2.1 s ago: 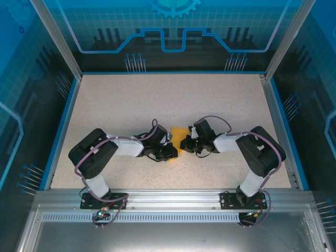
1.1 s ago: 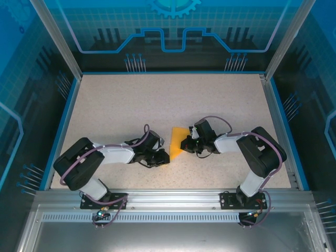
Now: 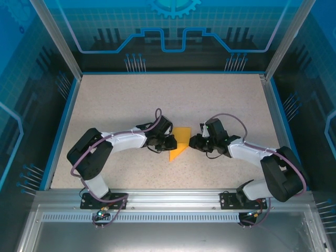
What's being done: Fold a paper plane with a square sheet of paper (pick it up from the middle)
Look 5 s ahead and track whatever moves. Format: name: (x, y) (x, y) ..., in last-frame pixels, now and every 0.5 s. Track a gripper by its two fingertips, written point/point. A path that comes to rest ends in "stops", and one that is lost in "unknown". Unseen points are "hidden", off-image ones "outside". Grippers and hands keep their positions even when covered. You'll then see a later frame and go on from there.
robot's left gripper: (173, 148)/(175, 147) (172, 148)/(174, 148) (171, 149)/(173, 149) (169, 147)/(174, 147) (171, 153)/(180, 155) (172, 154)/(180, 157) (170, 153)/(177, 155) (171, 154)/(176, 155) (173, 154)/(175, 154) (173, 154)/(175, 155) (171, 157)/(172, 157)
robot's right gripper: (189, 144)/(192, 145) (187, 145)/(191, 147) (184, 145)/(187, 147) (182, 145)/(183, 145) (181, 145)/(181, 145) (181, 145)/(181, 145) (181, 144)/(181, 145) (180, 144)/(181, 145) (180, 145)/(181, 145) (181, 143)/(182, 143) (184, 137)/(187, 138)

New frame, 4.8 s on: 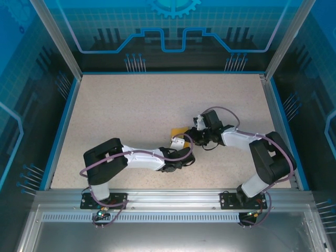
orange folded paper: (179, 141) (178, 143) (178, 144) (177, 145) stops
robot's left gripper: (173, 155)/(174, 155) (171, 157)/(172, 158) (170, 158)/(171, 158) (169, 157)/(170, 157) stops
robot's right gripper: (183, 139)/(186, 140) (182, 139)/(187, 141) (181, 140)/(186, 142) (184, 142)/(189, 144) (180, 148)/(183, 149) (173, 146)/(174, 147) (172, 147)/(173, 148) (172, 147)/(173, 147) (169, 145)/(170, 145) stops

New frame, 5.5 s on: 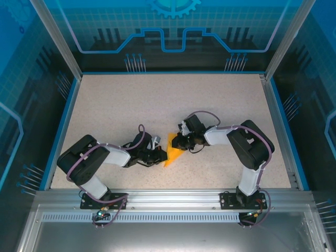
robot's left gripper: (168, 159)/(168, 159) (168, 159)/(168, 159) (167, 159)/(167, 159) (167, 159)/(167, 158) (166, 159)/(169, 158) (163, 164)/(166, 163) (163, 164)/(165, 163) (165, 164)/(165, 164) (165, 165)/(166, 164) (161, 166)/(163, 166) (170, 153)/(172, 152)

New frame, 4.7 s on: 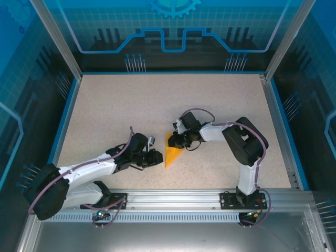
robot's left gripper: (161, 161)/(163, 160) (171, 154)/(173, 153) (170, 159)/(171, 158) (170, 161)/(171, 160) (167, 165)/(169, 165) (164, 166)/(166, 166) (171, 162)/(172, 162) (166, 170)/(167, 169) (162, 158)/(164, 157) (171, 156)/(172, 155) (170, 157)/(170, 157)
robot's right gripper: (169, 146)/(170, 146) (169, 146)/(170, 147) (169, 146)/(170, 147) (168, 146)/(169, 147) (168, 146)/(169, 147) (168, 146)/(169, 147) (168, 146)/(169, 147) (168, 146)/(169, 147) (168, 146)/(169, 147) (168, 146)/(169, 147) (174, 140)/(176, 141)

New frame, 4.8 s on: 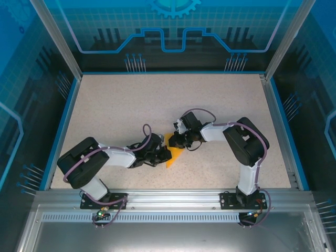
robot's left gripper: (170, 157)/(171, 157) (170, 157)/(170, 157) (170, 157)/(170, 157) (170, 157)/(170, 157) (169, 158)/(169, 157) (169, 158)/(169, 158) (169, 158)/(169, 158) (169, 159)/(169, 159) (168, 161)/(168, 161) (165, 163)/(166, 163) (160, 158)/(165, 156)
robot's right gripper: (169, 146)/(170, 146) (175, 138)/(176, 138) (170, 145)/(170, 145) (171, 140)/(171, 140) (171, 138)/(172, 138) (172, 134)/(173, 134) (174, 134)/(175, 134) (179, 129)/(180, 130) (171, 138)/(172, 138) (170, 145)/(171, 145) (171, 144)/(172, 144)

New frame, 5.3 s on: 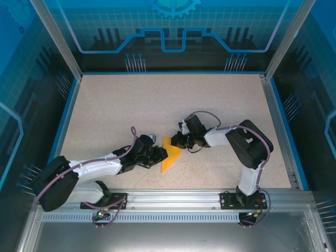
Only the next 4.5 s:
robot's right gripper: (171, 144)/(172, 144) (171, 144)/(172, 144) (173, 141)/(174, 141) (171, 144)/(172, 144) (174, 139)/(174, 139) (176, 134)/(176, 134) (178, 130)/(179, 130) (171, 138)/(172, 138) (169, 145)/(170, 145) (169, 145)/(170, 145)

